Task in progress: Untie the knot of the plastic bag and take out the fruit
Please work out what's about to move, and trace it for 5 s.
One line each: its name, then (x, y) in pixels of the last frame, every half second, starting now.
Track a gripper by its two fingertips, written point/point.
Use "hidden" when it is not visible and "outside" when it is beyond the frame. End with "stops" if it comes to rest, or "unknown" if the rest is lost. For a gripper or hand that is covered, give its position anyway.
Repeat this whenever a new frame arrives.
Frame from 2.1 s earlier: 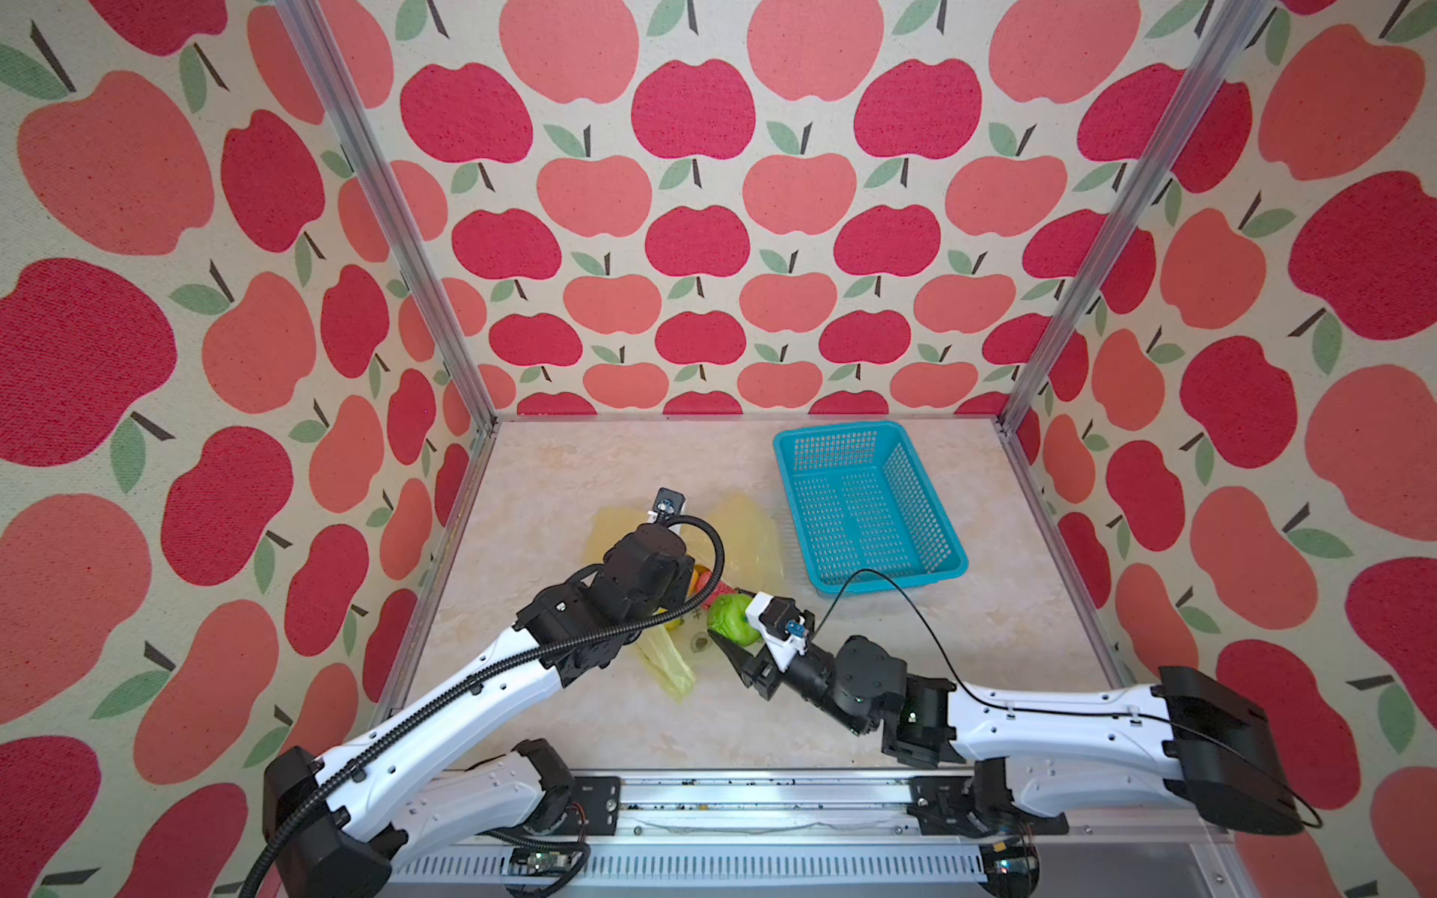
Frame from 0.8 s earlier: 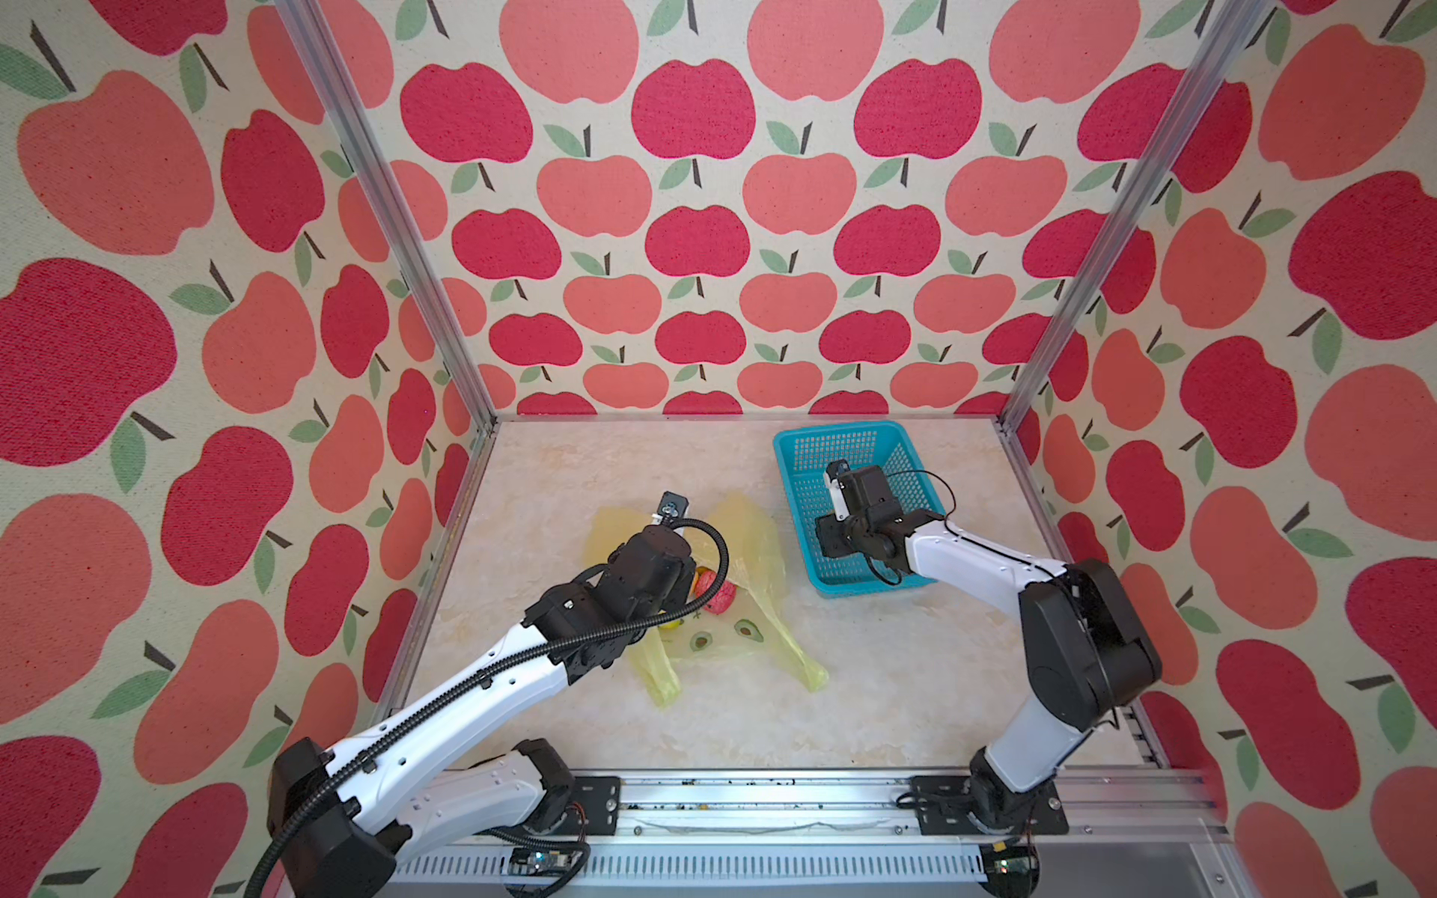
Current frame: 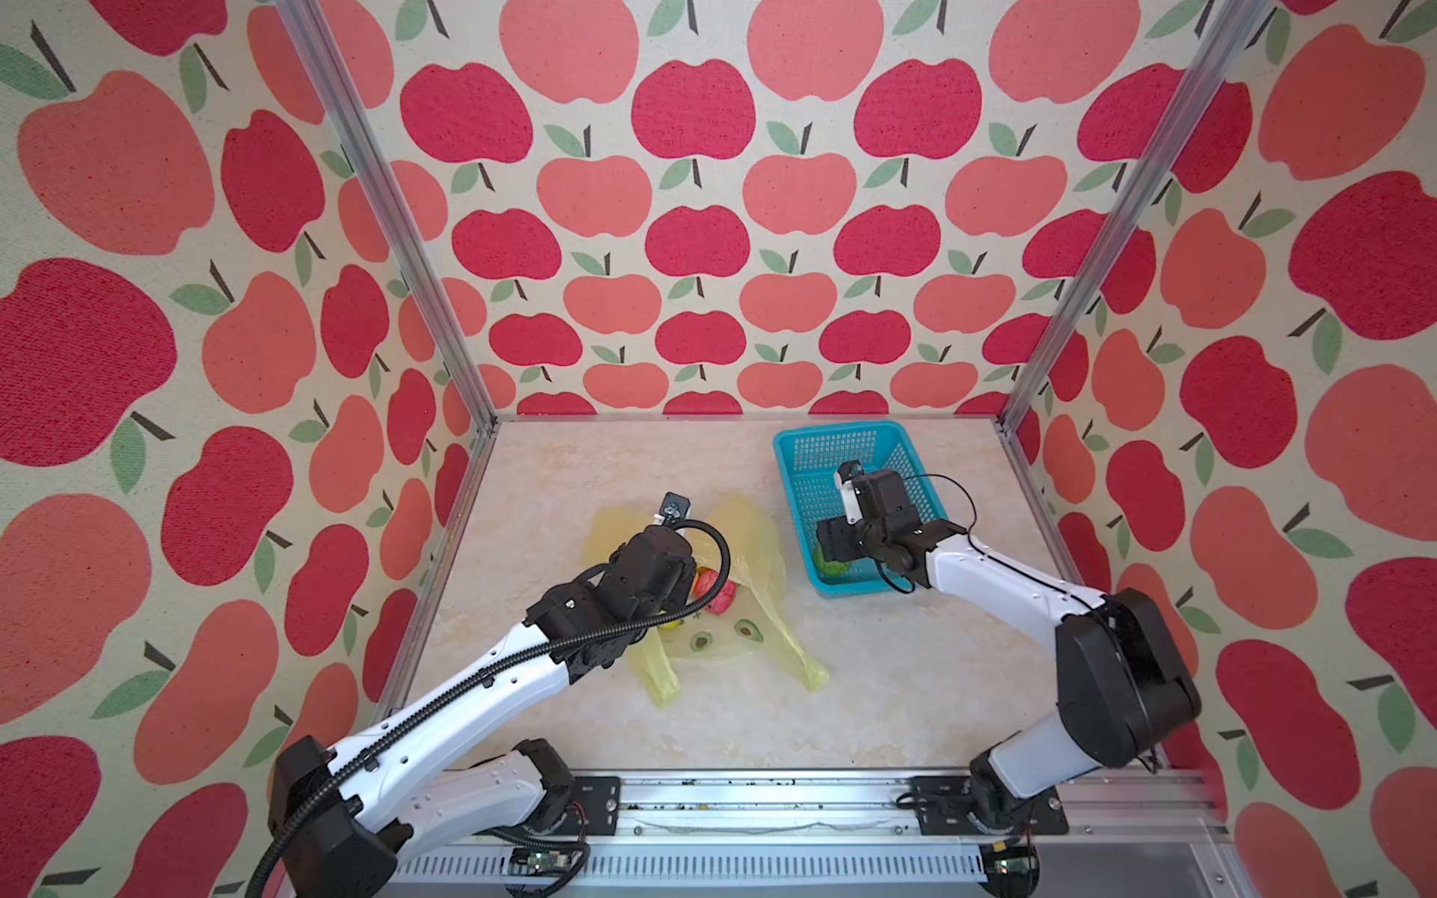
red fruit: (714, 593) (714, 593) (714, 593) (714, 593) hidden hidden hidden hidden (710, 626) (723, 630) (817, 584)
robot's right gripper: (819, 534)/(861, 525) (828, 545)/(862, 526) (741, 649)/(758, 606) (684, 678)/(698, 637) (684, 632)/(714, 592) (688, 596)/(733, 568) (705, 591)/(738, 573) (678, 614)/(709, 589) (691, 625)/(721, 596) (697, 637)/(724, 604) (780, 593)/(814, 562)

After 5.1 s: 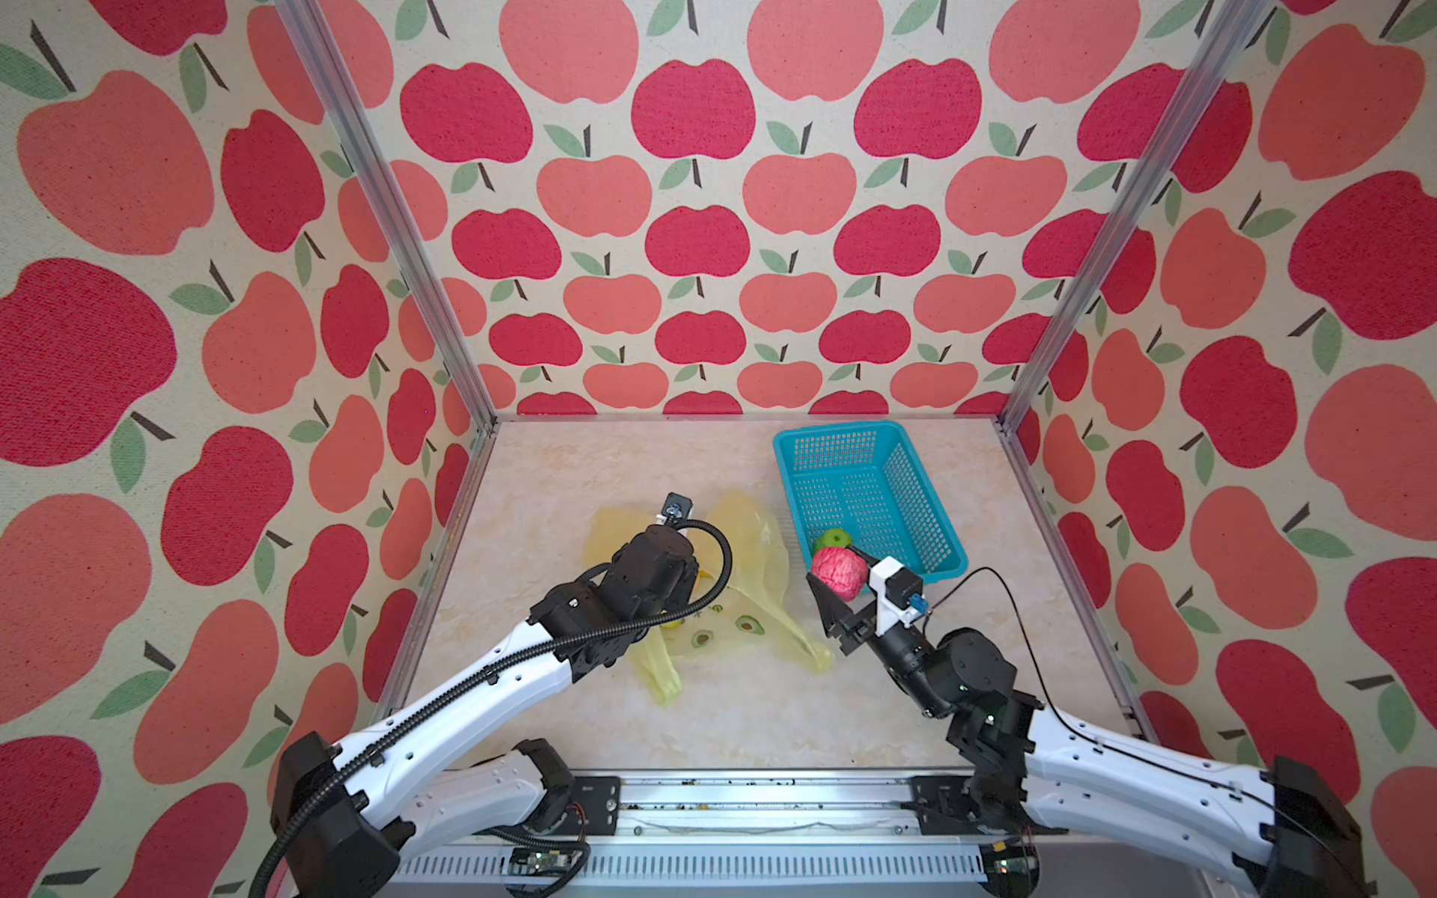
red fruit: (840, 572) (889, 546) (867, 539) (869, 546) (867, 548) (867, 555) (871, 568) stops
robot's right gripper: (808, 575)/(844, 550) (865, 542)/(901, 540) (846, 537)/(879, 537) (850, 540)/(883, 542) (846, 539)/(885, 542) (844, 539)/(887, 542) (852, 538)/(899, 541) (811, 575)/(845, 548) (710, 673)/(728, 626) (674, 660)/(695, 621) (668, 637)/(694, 606)

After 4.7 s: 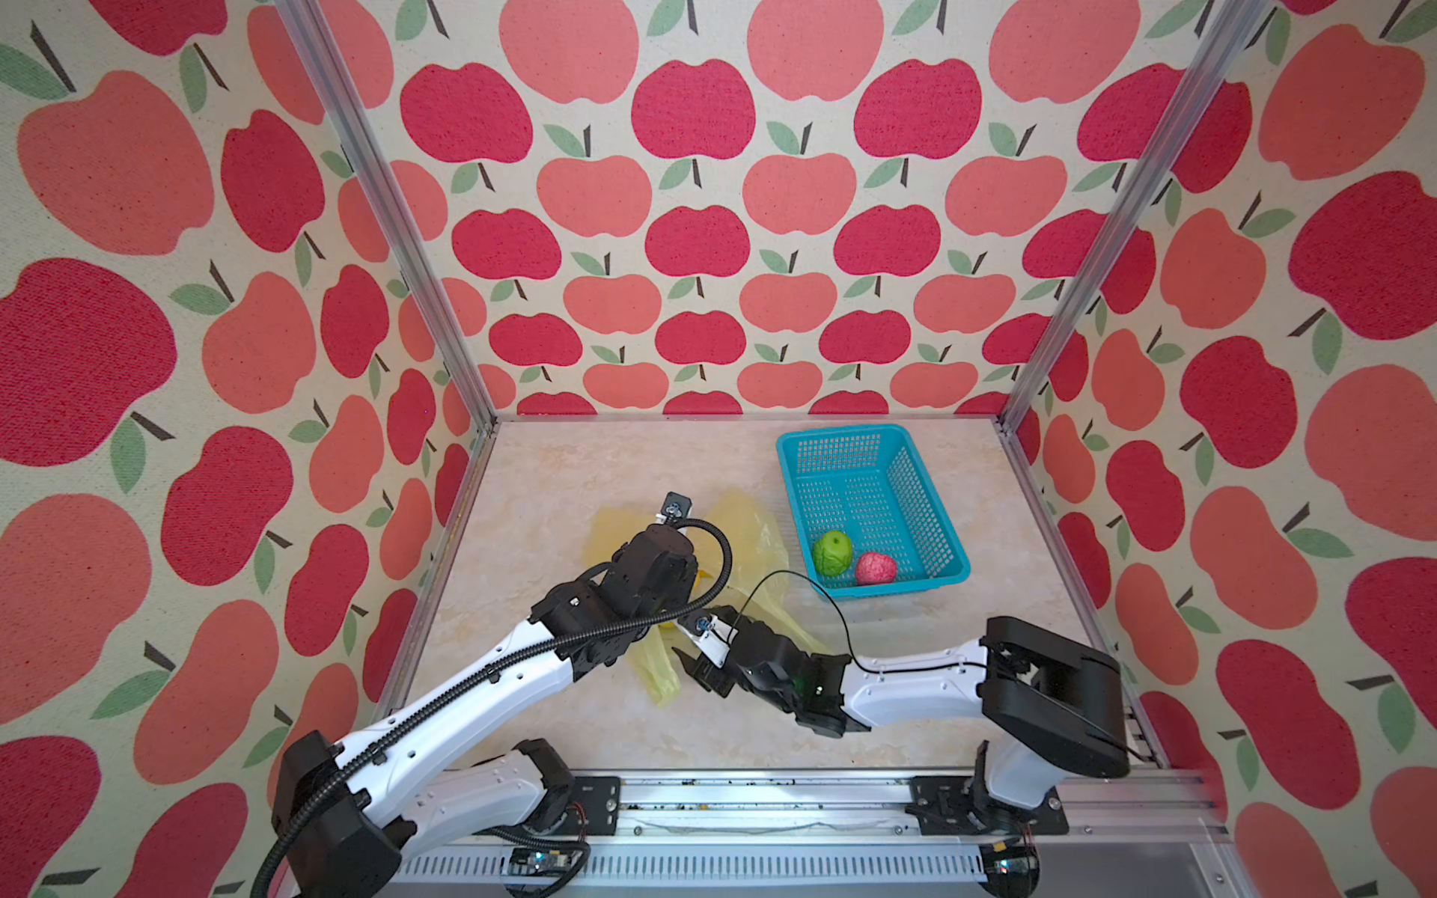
long yellow fruit: (667, 606) hidden hidden hidden hidden hidden (759, 595) (847, 555) (914, 510) (898, 532) (898, 543)
robot's right gripper: (675, 648)/(699, 613) (664, 619)/(691, 592) (651, 621)/(678, 595) (637, 614)/(662, 592) (655, 618)/(669, 606) (682, 633)/(694, 618) (752, 611)/(765, 595) (845, 573)/(862, 564) (903, 527)/(921, 527) (892, 543)/(908, 545) (892, 552)/(908, 553)

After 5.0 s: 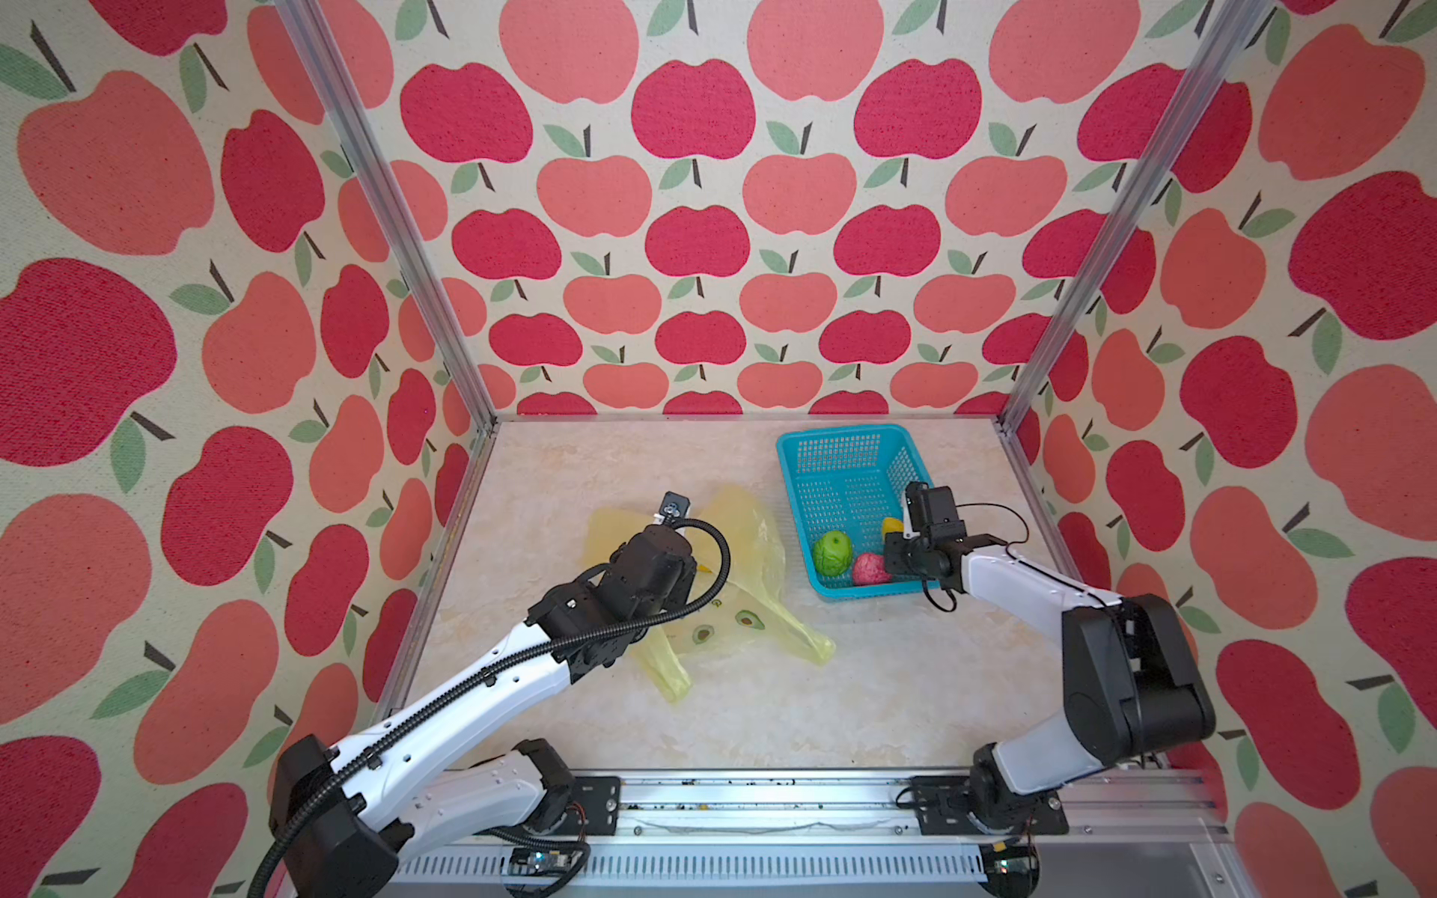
robot's right gripper: (892, 552)/(908, 553) (890, 545)/(926, 551) (901, 543)/(950, 551) (845, 557)/(881, 539) (716, 661)/(736, 618) (669, 634)/(694, 602) (667, 601)/(707, 572) (648, 584)/(690, 555) (645, 574)/(674, 554) (657, 598)/(682, 576) (672, 619)/(697, 590)

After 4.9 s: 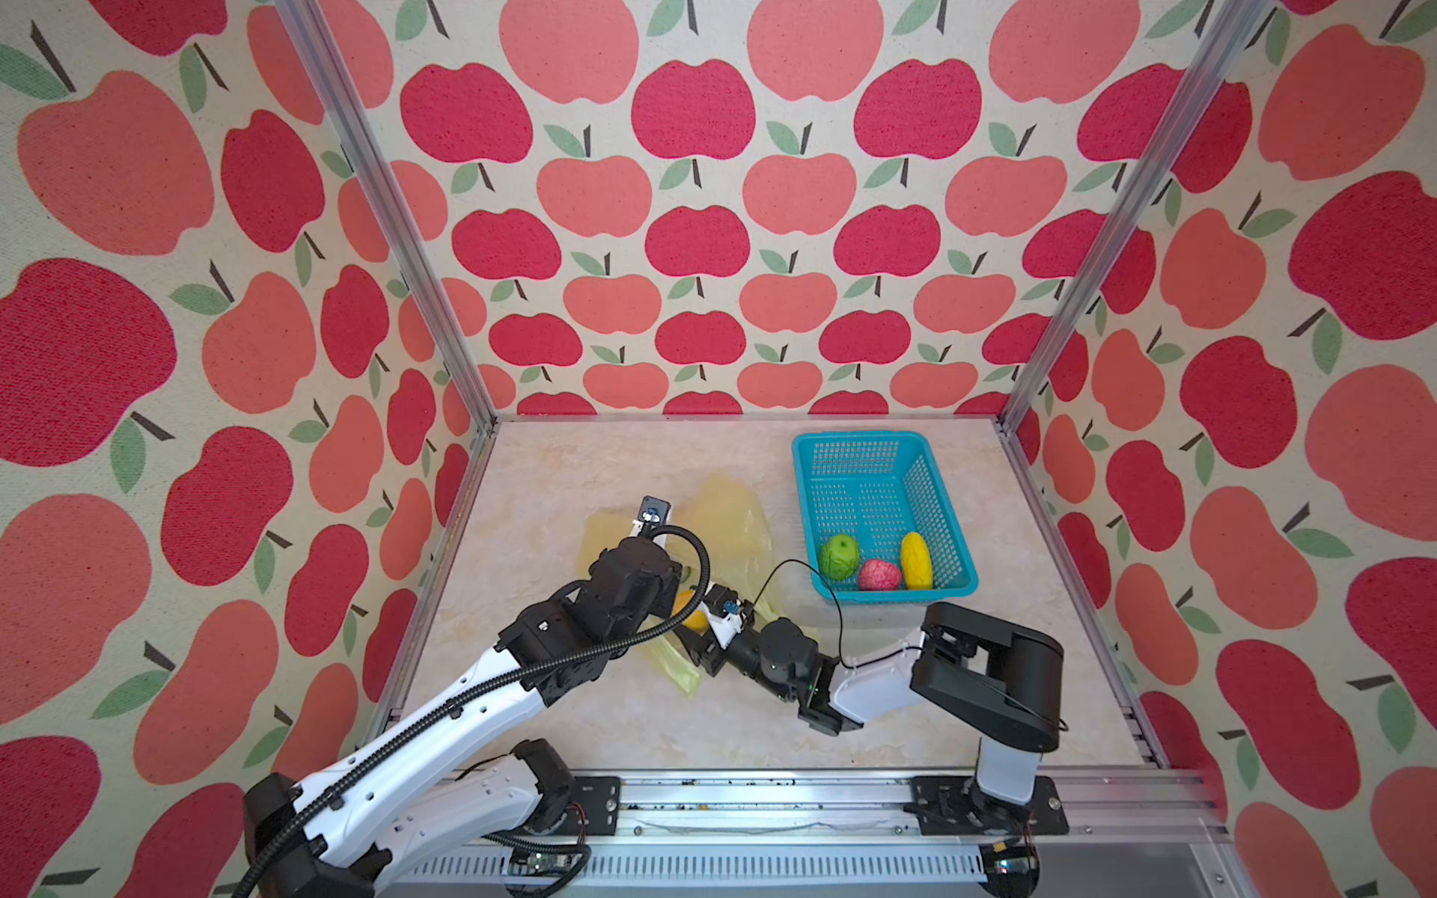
orange fruit: (692, 611) (719, 596) (812, 551) hidden hidden hidden hidden (820, 512) stops
robot's right gripper: (667, 618)/(691, 590) (684, 615)/(710, 586) (779, 550)/(813, 527) (856, 519)/(889, 516) (821, 518)/(850, 515) (808, 497)/(836, 494) (805, 516)/(839, 514) (805, 535)/(839, 532) (813, 540)/(852, 534) (757, 601)/(779, 572) (686, 644)/(698, 620)

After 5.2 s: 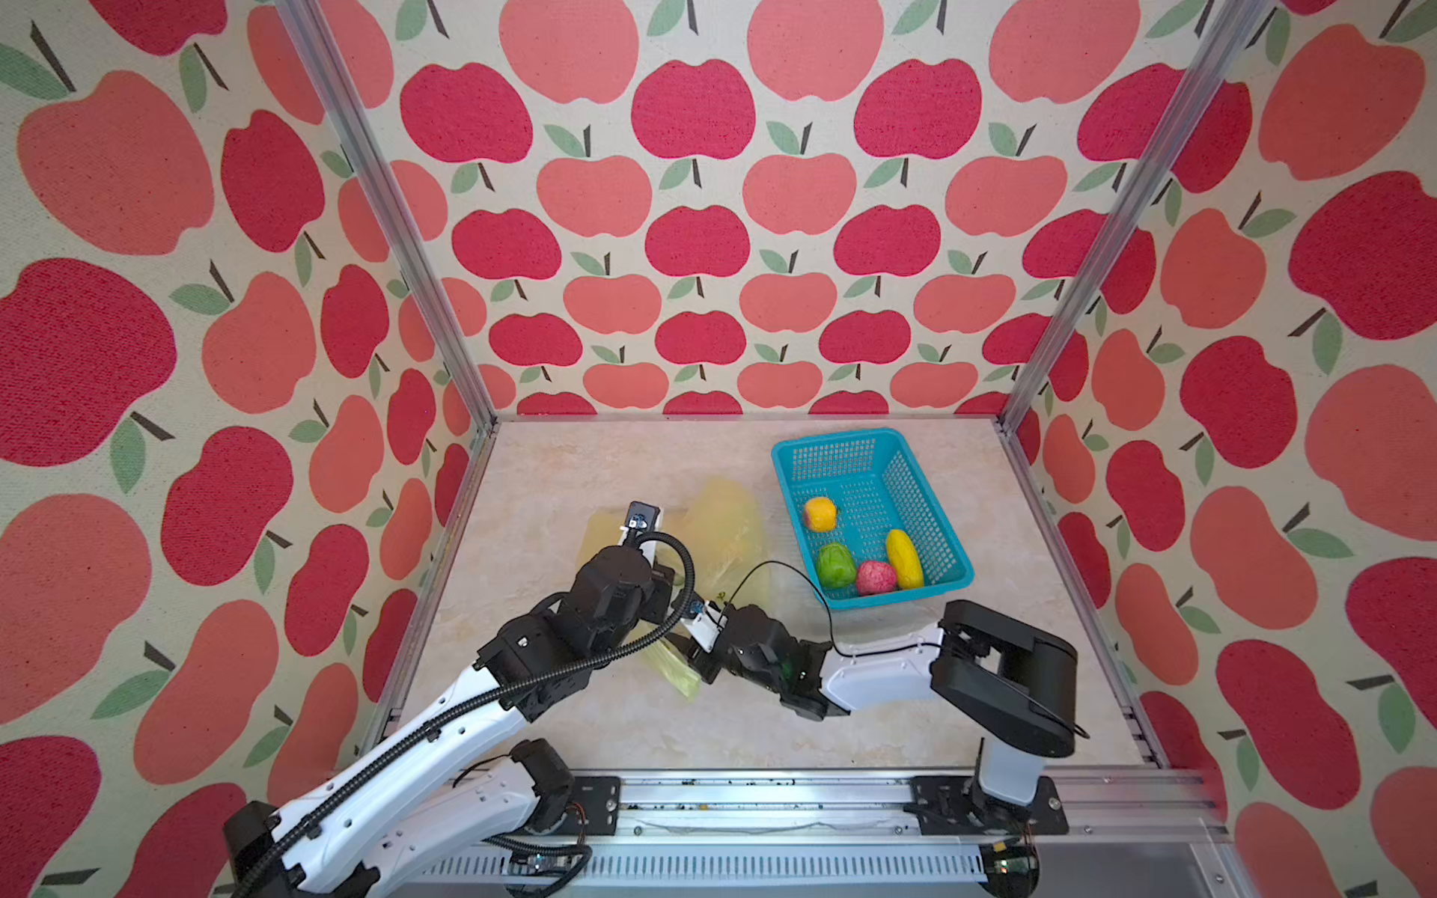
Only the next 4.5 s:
robot's left gripper: (656, 553)/(658, 553) (656, 552)/(659, 553) (657, 552)/(659, 552) (657, 552)/(659, 553) (659, 552)/(661, 552) (660, 552)/(663, 552) (676, 560)/(678, 561) (690, 565)/(693, 566) (694, 572)/(696, 574) (673, 558)/(675, 559)
robot's right gripper: (663, 633)/(679, 610) (655, 630)/(680, 601) (663, 612)/(683, 592) (644, 616)/(665, 601) (625, 646)/(646, 627) (630, 615)/(656, 598) (630, 596)/(666, 577) (610, 598)/(643, 578) (624, 579)/(660, 564) (661, 585)/(694, 568)

